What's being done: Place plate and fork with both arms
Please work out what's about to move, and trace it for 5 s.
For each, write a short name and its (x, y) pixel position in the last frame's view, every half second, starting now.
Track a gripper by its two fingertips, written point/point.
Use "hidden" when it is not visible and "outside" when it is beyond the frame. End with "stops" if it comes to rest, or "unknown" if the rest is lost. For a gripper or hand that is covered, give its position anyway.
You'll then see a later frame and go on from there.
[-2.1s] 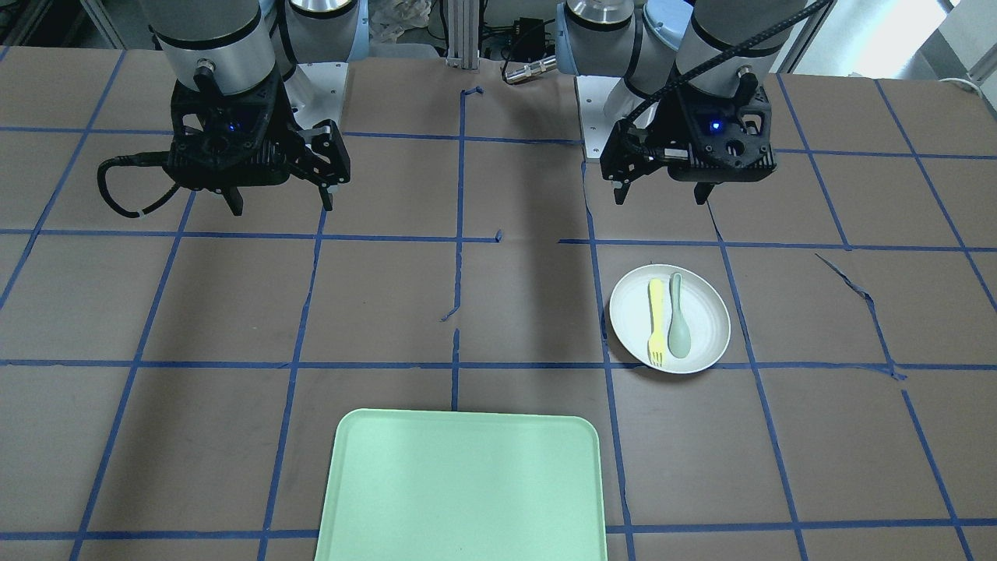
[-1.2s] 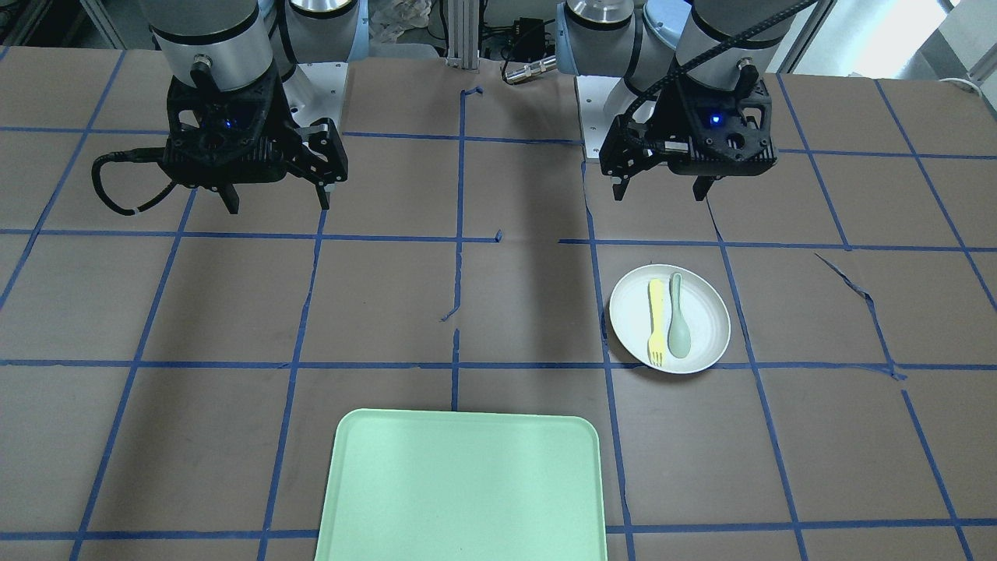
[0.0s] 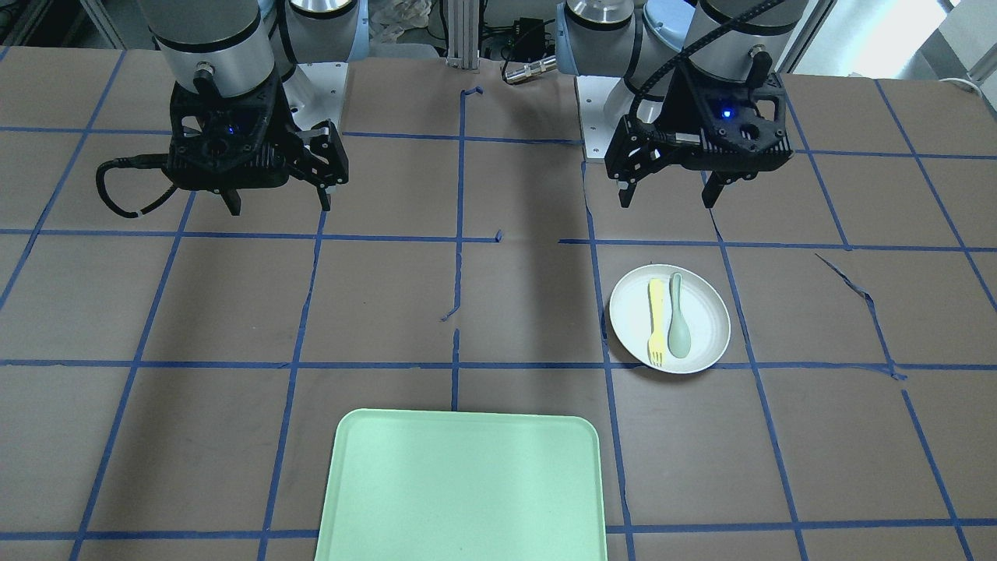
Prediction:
white round plate: (668, 318) (668, 318) (668, 318) (668, 318) (662, 325) (656, 333) (632, 355) (556, 423) (485, 487) (472, 501) (473, 502)
yellow plastic fork: (656, 321) (656, 321) (656, 321) (656, 321) (649, 329) (642, 337) (618, 361) (542, 431) (471, 498) (460, 514) (461, 514)
pale green spoon: (678, 318) (678, 318) (678, 318) (678, 318) (673, 325) (667, 333) (644, 355) (568, 423) (496, 487) (483, 506) (486, 506)
robot's left gripper: (702, 203)/(626, 203) (706, 216)/(633, 218) (737, 275)/(677, 279) (742, 291)/(694, 292) (736, 305)/(701, 307) (718, 312)/(713, 312) (699, 347)/(696, 347) (622, 417)/(619, 417) (552, 471)/(549, 471) (538, 489)/(535, 490) (594, 462)/(561, 470)

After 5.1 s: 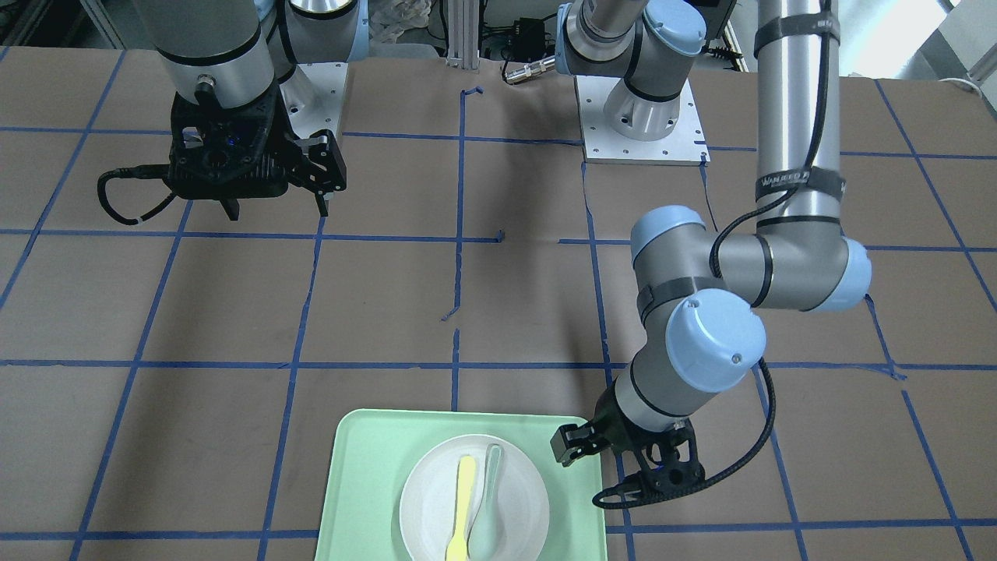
robot's left gripper: (605, 450)/(565, 460) (669, 303)/(602, 318) (668, 212)/(602, 225) (664, 208)/(595, 218) stops
robot's right gripper: (322, 215)/(241, 219) (323, 217)/(242, 221) (326, 227)/(246, 232) (353, 322)/(273, 330) (414, 434)/(342, 442) (446, 479)/(380, 474) (472, 497)/(411, 486) (467, 484)/(424, 476) (462, 481)/(434, 475) (459, 479)/(440, 476) (452, 474)/(435, 473)

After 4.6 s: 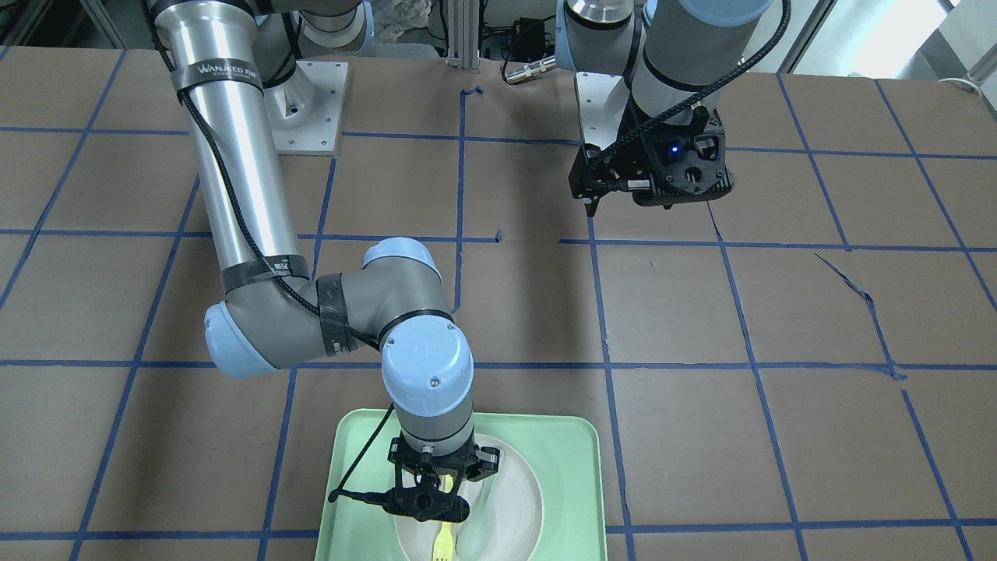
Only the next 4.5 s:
yellow plastic fork: (446, 516) (446, 516) (446, 516) (446, 516) (446, 516) (401, 514) (365, 510) (365, 502) stops
robot's right gripper: (456, 477)/(440, 475) (454, 477)/(435, 476) (470, 483)/(429, 480) (464, 483)/(437, 481) (459, 482)/(443, 481) (429, 487)/(412, 488) (375, 479)/(359, 481) (377, 470)/(355, 472) (375, 427)/(308, 432) (309, 308)/(226, 310)

